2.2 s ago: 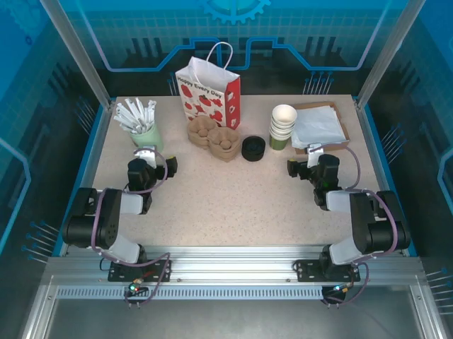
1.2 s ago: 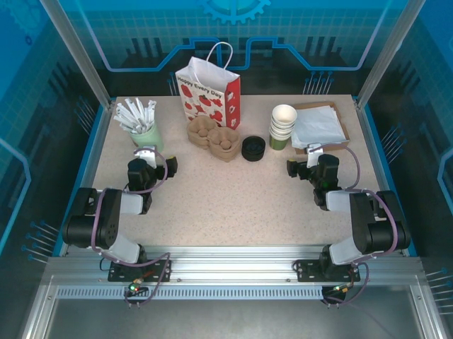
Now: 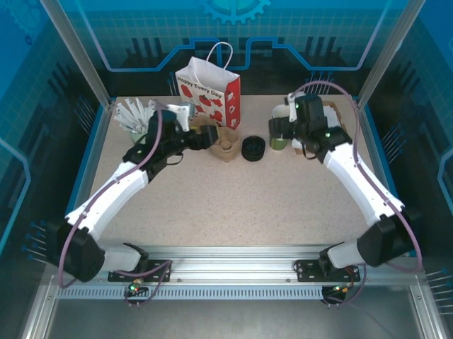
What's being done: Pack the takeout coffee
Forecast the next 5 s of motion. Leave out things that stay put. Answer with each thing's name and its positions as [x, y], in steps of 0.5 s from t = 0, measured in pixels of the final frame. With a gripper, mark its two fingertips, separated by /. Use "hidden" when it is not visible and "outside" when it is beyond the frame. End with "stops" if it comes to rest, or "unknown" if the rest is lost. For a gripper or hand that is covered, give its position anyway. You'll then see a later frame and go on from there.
green paper cup: [283, 119] [283, 119] [283, 119] [282, 119] [284, 110] [272, 124] [248, 164] [244, 174] [240, 184] [240, 189] [245, 188]
robot's left gripper: [197, 130]/[216, 130] [225, 129]/[242, 133] [225, 130]/[242, 133] [225, 130]/[242, 133] [225, 131]/[242, 134] [210, 138]/[228, 141] [182, 145]/[201, 144] [182, 146]/[201, 145] [182, 149]/[201, 147] stops
robot's right gripper: [275, 124]/[298, 120] [292, 112]/[303, 112] [292, 112]/[297, 112] [293, 112]/[295, 112] [294, 106]/[295, 106] [301, 99]/[302, 99] [250, 170]/[251, 170] [248, 177]/[249, 176] [241, 180]/[242, 179] [254, 175]/[255, 174] [256, 178]/[260, 177]

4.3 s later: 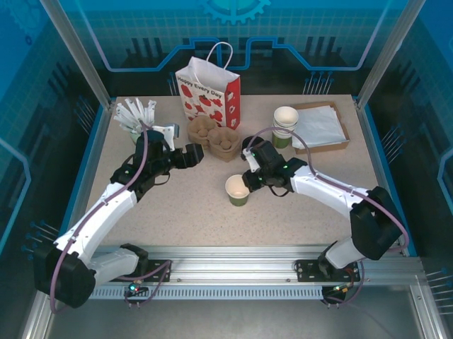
green paper cup: [238, 190] [243, 189] [248, 187] stops
black plastic lid: [253, 146] [253, 146] [253, 146] [253, 146] [253, 146] [253, 146] [253, 146] [254, 145] [256, 144] [255, 132] [241, 119]
robot's left gripper: [181, 150]/[201, 149] [182, 151]/[201, 150] [182, 151]/[201, 150] [185, 152]/[204, 150] [186, 151]/[205, 149] [186, 151]/[205, 149] [186, 151]/[205, 149] [186, 151]/[205, 149] [186, 151]/[205, 149] [186, 149]/[204, 146] [212, 132]/[219, 122]
robot's right gripper: [246, 179]/[247, 179] [257, 177]/[259, 176] [255, 175]/[268, 170] [248, 149]/[259, 143] [245, 152]/[253, 146] [245, 154]/[253, 148] [247, 152]/[252, 149] [247, 153]/[251, 150] [248, 151]/[250, 149] [246, 137]/[248, 137] [237, 126]/[238, 125]

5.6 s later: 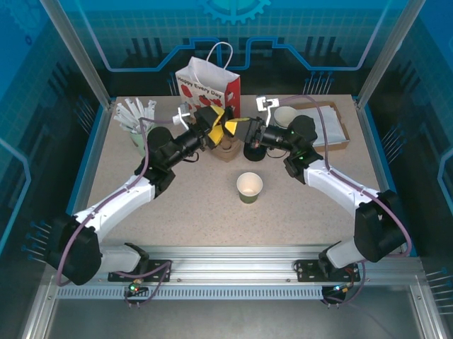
black plastic lid: [229, 121] [227, 117] [225, 118] [224, 123] [235, 148] [249, 177] [250, 183] stops
robot's left gripper: [224, 126]/[223, 111] [225, 125]/[221, 110] [226, 124]/[222, 109] [226, 123]/[222, 111] [224, 151]/[235, 147] [240, 171]/[255, 179] [243, 175]/[257, 184] [245, 177]/[259, 186] [245, 179]/[259, 189] stops
robot's right gripper: [227, 124]/[228, 124] [227, 121]/[227, 120] [225, 122]/[225, 121] [225, 122]/[225, 121] [266, 120]/[281, 117] [292, 143]/[312, 143] [290, 147]/[310, 147] [289, 148]/[308, 148] [288, 149]/[307, 148] [286, 152]/[304, 152] [285, 154]/[303, 154]

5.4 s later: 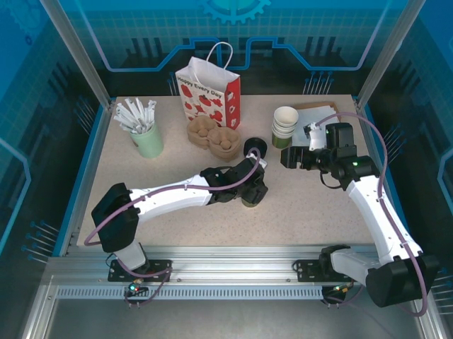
robot's left gripper: [244, 179]/[260, 190] [236, 175]/[256, 184] [233, 186]/[247, 186] [237, 188]/[246, 188] [238, 189]/[247, 188] [237, 190]/[250, 188] [200, 170]/[216, 164] [191, 174]/[208, 168] [192, 174]/[208, 168] [194, 153]/[212, 151] [202, 130]/[217, 135]
robot's right gripper: [282, 155]/[301, 155] [275, 166]/[292, 166] [257, 181]/[269, 182] [258, 186]/[266, 187] [257, 186]/[265, 186] [262, 179]/[274, 180] [242, 183]/[264, 170] [240, 191]/[258, 174] [245, 191]/[264, 173] [231, 181]/[251, 165] [240, 159]/[261, 147]

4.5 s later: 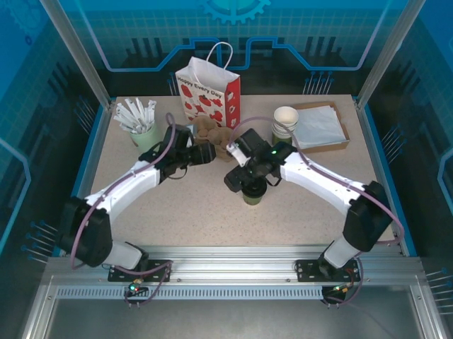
robot's left gripper: [194, 154]/[212, 151] [202, 131]/[217, 135] [207, 131]/[219, 137] [210, 132]/[217, 136] [208, 129]/[217, 133] [207, 129]/[217, 133] [206, 129]/[218, 135] [207, 132]/[218, 137] [208, 132]/[217, 137] [209, 133]/[217, 136] [207, 126]/[216, 130]
robot's right gripper: [232, 182]/[251, 166] [240, 158]/[261, 147] [241, 161]/[263, 150] [241, 165]/[263, 154] stops

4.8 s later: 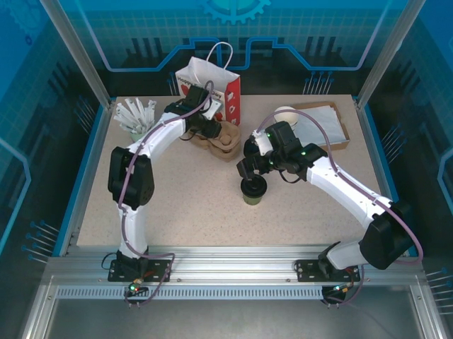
brown pulp cup carrier: [214, 131] [214, 130] [214, 130] [213, 130] [212, 130] [212, 130] [212, 130] [211, 128] [207, 143] [205, 164] [207, 188]
robot's left gripper: [208, 127]/[216, 131] [207, 128]/[215, 131] [210, 127]/[218, 130] [207, 128]/[215, 131] [207, 128]/[215, 131] [207, 128]/[215, 131] [206, 129]/[214, 131] [204, 127]/[213, 130] [198, 130]/[207, 132] [197, 186]/[207, 187] [198, 210]/[210, 211]
robot's right gripper: [241, 167]/[262, 157] [241, 167]/[262, 158] [241, 155]/[260, 151] [239, 148]/[252, 147] [237, 145]/[248, 145] [236, 140]/[243, 141] [237, 141]/[243, 143] [237, 143]/[244, 144] [244, 138]/[252, 137] [262, 145]/[271, 143] [262, 149]/[271, 146]

